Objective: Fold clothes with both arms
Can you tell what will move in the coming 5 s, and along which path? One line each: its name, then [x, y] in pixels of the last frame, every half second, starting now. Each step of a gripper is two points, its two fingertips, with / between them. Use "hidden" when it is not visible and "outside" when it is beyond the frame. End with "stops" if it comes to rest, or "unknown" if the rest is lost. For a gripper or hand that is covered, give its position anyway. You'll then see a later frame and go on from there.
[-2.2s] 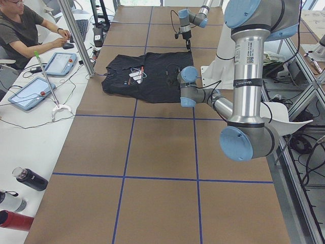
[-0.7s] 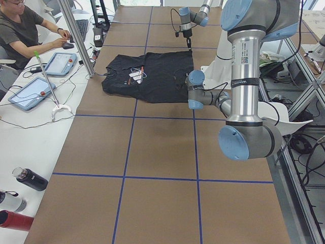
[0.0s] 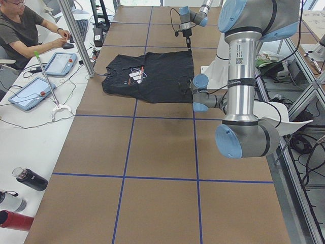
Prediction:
black t-shirt: [150, 77] [150, 77] [150, 77] [150, 77] [150, 77] [150, 77] [156, 76] [166, 74] [175, 73] [175, 75] [168, 75]
robot's left gripper: [192, 98]/[189, 86] [193, 101]/[190, 90] [195, 102]/[191, 90] [196, 102]/[193, 91] [196, 101]/[193, 93] [194, 97]/[194, 96] [195, 92]/[195, 92] [204, 85]/[204, 85] [222, 79]/[222, 78] [219, 76]/[219, 75] [202, 74]/[202, 73]
robot's right gripper: [191, 51]/[191, 51] [190, 50]/[190, 50] [189, 49]/[189, 49] [189, 49]/[189, 49] [189, 49]/[189, 49] [189, 49]/[189, 49] [190, 48]/[190, 48] [199, 38]/[199, 38] [208, 30]/[208, 30] [204, 32]/[204, 32] [188, 31]/[188, 32]

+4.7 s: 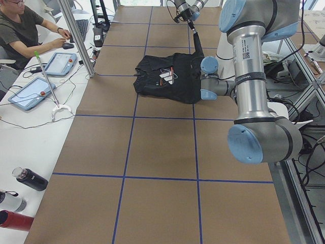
black t-shirt: [171, 76] [166, 74] [161, 72] [159, 72] [158, 72] [158, 72] [157, 73] [157, 74] stops
robot's left gripper: [210, 75]/[210, 75] [193, 73]/[192, 72] [172, 82]/[171, 81] [161, 84]/[161, 83] [150, 83]/[150, 83] [142, 86]/[142, 86] [139, 92]/[139, 91] [138, 94]/[138, 94] [138, 91]/[138, 91] [138, 91]/[138, 88] [140, 94]/[137, 82]
robot's right gripper: [197, 33]/[197, 33] [179, 31]/[179, 31] [164, 30]/[164, 30] [156, 32]/[157, 32] [152, 34]/[152, 34] [147, 37]/[147, 37] [144, 40]/[144, 40] [143, 42]/[144, 42] [142, 42]/[143, 42] [143, 43]/[144, 43] [142, 41]/[146, 42]

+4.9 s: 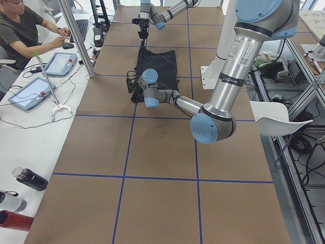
black t-shirt: [156, 76] [155, 77] [155, 77] [155, 77] [156, 77] [159, 77] [162, 78] [167, 77] [171, 76] stops
robot's left gripper: [139, 94]/[137, 83] [140, 91]/[138, 78] [141, 87]/[138, 74] [142, 84]/[139, 71] [142, 83]/[139, 70] [142, 83]/[139, 71] [142, 83]/[139, 70] [142, 84]/[140, 71] [145, 85]/[142, 72] [154, 94]/[151, 82] [164, 103]/[160, 91]
robot's right gripper: [142, 42]/[145, 43] [150, 40]/[155, 41] [165, 47]/[169, 47] [170, 51]/[174, 50] [171, 51]/[174, 51] [174, 53]/[175, 53] [184, 54]/[184, 54] [201, 53]/[201, 53] [201, 49]/[202, 49] [188, 42]/[189, 44] [182, 40]/[184, 43]

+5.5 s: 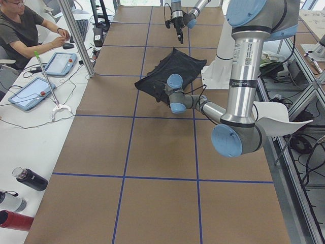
black t-shirt: [172, 76] [172, 76] [172, 76] [172, 76] [172, 76] [172, 75] [171, 75] [167, 75] [163, 75] [158, 76] [154, 78]
robot's left gripper: [169, 104]/[165, 92] [172, 104]/[168, 93] [172, 104]/[168, 92] [172, 104]/[169, 93] [173, 104]/[170, 94] [173, 103]/[170, 95] [172, 98]/[172, 97] [165, 97]/[164, 97] [142, 93]/[142, 93] [124, 84]/[124, 84] [117, 84]/[117, 84]
robot's right gripper: [181, 40]/[183, 43] [180, 39]/[182, 42] [179, 39]/[181, 42] [179, 39]/[181, 42] [179, 39]/[181, 42] [178, 38]/[180, 41] [177, 38]/[179, 41] [176, 37]/[178, 40] [175, 36]/[177, 39] [172, 35]/[175, 38] [170, 33]/[173, 36]

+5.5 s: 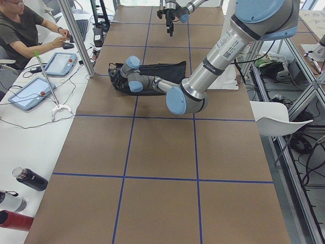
robot's left gripper: [116, 86]/[115, 81] [117, 86]/[115, 74] [125, 86]/[123, 73] [129, 87]/[127, 74] stops
robot's right gripper: [168, 32]/[171, 35] [165, 38]/[166, 39] [166, 50]/[166, 47] [174, 60]/[172, 54] [176, 62]/[173, 55] [176, 64]/[173, 56] [176, 64]/[173, 57] [175, 64]/[172, 56] stops

